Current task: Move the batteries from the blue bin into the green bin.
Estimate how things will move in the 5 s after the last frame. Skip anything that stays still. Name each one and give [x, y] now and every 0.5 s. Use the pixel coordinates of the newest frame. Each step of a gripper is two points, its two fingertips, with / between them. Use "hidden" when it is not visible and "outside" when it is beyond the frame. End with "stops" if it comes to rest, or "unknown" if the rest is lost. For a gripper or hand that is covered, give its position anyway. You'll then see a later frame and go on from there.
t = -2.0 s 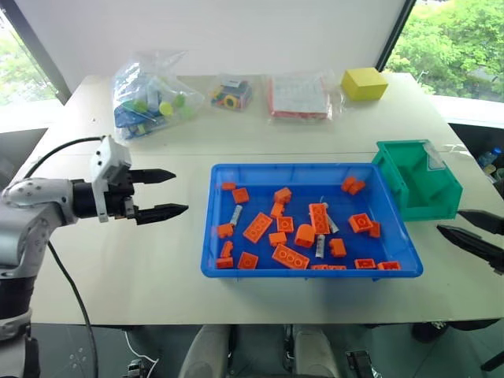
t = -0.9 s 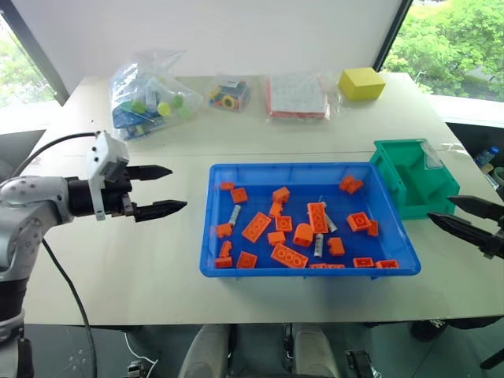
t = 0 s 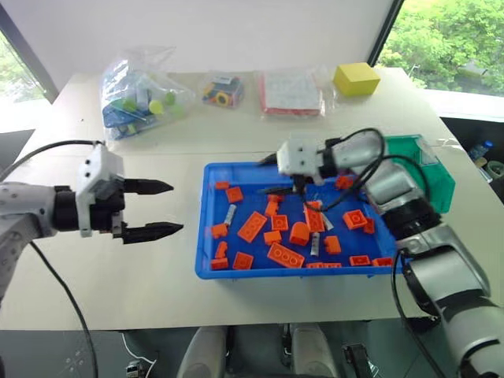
grey battery: [230, 215] [227, 213] [222, 214] [222, 214] [222, 214] [298, 187] [373, 161] [436, 148] [401, 185] hidden [406, 188]
grey battery: [315, 243] [310, 241] [306, 240] [305, 239] [305, 239] [306, 240] [308, 240] [310, 240] [312, 241] stops
grey battery: [325, 220] [320, 218] [316, 217] [315, 217] [315, 217] [316, 217] [318, 217] [320, 217] [322, 219] stops
long orange brick: [314, 217] [309, 214] [304, 213] [303, 213] [303, 213] [305, 213] [307, 213] [309, 213] [311, 214] stops
small orange brick: [332, 245] [328, 242] [323, 240] [322, 240] [321, 239] [323, 240] [325, 241] [327, 241] [329, 242] stops
rounded orange brick: [299, 234] [295, 232] [291, 230] [290, 230] [290, 230] [291, 230] [293, 231] [295, 231] [297, 232] stops
left gripper: [174, 188]/[184, 226] [166, 187]/[180, 226] [166, 187]/[180, 226] [166, 182]/[180, 221] [166, 178]/[182, 217] [178, 174]/[191, 212] [190, 170]/[201, 208] [200, 164]/[209, 202] [202, 167]/[212, 205] [204, 169]/[214, 208] [206, 170]/[216, 208]
right gripper: [257, 164]/[258, 191] [220, 187]/[231, 212] [217, 195]/[230, 218] [213, 200]/[226, 222] [210, 202]/[223, 224] [289, 180]/[297, 195] [368, 158]/[370, 166] [436, 148]/[431, 153] [416, 160]/[385, 178] [347, 190]/[324, 208] [328, 204]/[303, 214]

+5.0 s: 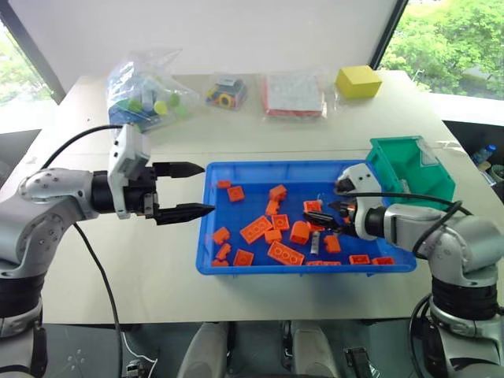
grey battery: [315, 243] [315, 243] [317, 243] [314, 243] [318, 244] [322, 238] [345, 209] [368, 180] [413, 174] [410, 181] [409, 187]
grey battery: [325, 220] hidden [320, 230] [319, 229] [323, 231] [321, 231] [321, 235] stops
grey battery: [319, 205] [319, 202] [310, 203] stops
long orange brick: [314, 216] [319, 209] [328, 223] [325, 223] [330, 224] stops
small orange brick: [332, 244] [332, 244] [334, 246] [332, 245] [336, 247] hidden hidden [354, 248] stops
rounded orange brick: [300, 232] [299, 235] [300, 235] [298, 235] [301, 235] [300, 236] [295, 238] [290, 239] stops
left gripper: [206, 170]/[216, 208] [206, 167]/[217, 205] [207, 164]/[218, 202] [204, 165]/[216, 204] [205, 167]/[216, 205] [207, 169]/[218, 209] [210, 173]/[219, 213] [213, 176]/[220, 217] [215, 175]/[221, 217] stops
right gripper: [328, 204]/[303, 214] [319, 207]/[304, 214] [303, 175]/[297, 179] [324, 212]/[319, 218] [322, 236]/[314, 243] [330, 232]/[314, 246] [348, 205]/[338, 214] [366, 178]/[362, 182] [408, 174]/[404, 178] [364, 205]/[358, 215] [327, 232]/[318, 247]

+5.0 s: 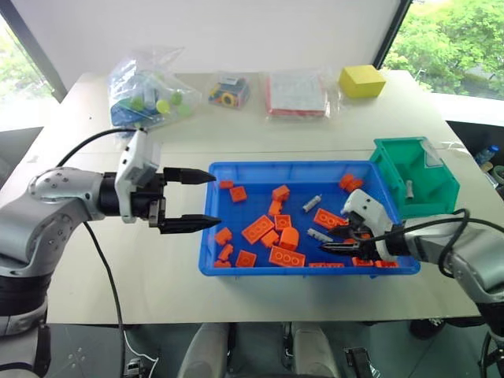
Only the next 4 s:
grey battery: [409, 190] [411, 190] [409, 190] hidden hidden hidden hidden [402, 188] [399, 187]
grey battery: [320, 236] [353, 190] [398, 152] hidden hidden hidden hidden [419, 192] [417, 191]
grey battery: [312, 203] [313, 204] [312, 204] [309, 203] [307, 202] [305, 202] [303, 202] [404, 146] [409, 189]
left gripper: [217, 178]/[222, 220] [219, 175]/[225, 218] [221, 172]/[227, 215] [220, 172]/[226, 215] [218, 172]/[226, 215] [215, 172]/[224, 215] [213, 167]/[223, 210] [220, 169]/[228, 209] [223, 164]/[230, 204]
right gripper: [327, 232]/[318, 247] [357, 188]/[350, 197] [398, 153]/[392, 158] [362, 165]/[362, 178] [326, 178]/[332, 198] [303, 188]/[311, 210] [304, 198]/[307, 206] [404, 146]/[398, 151] [417, 154]/[398, 165]

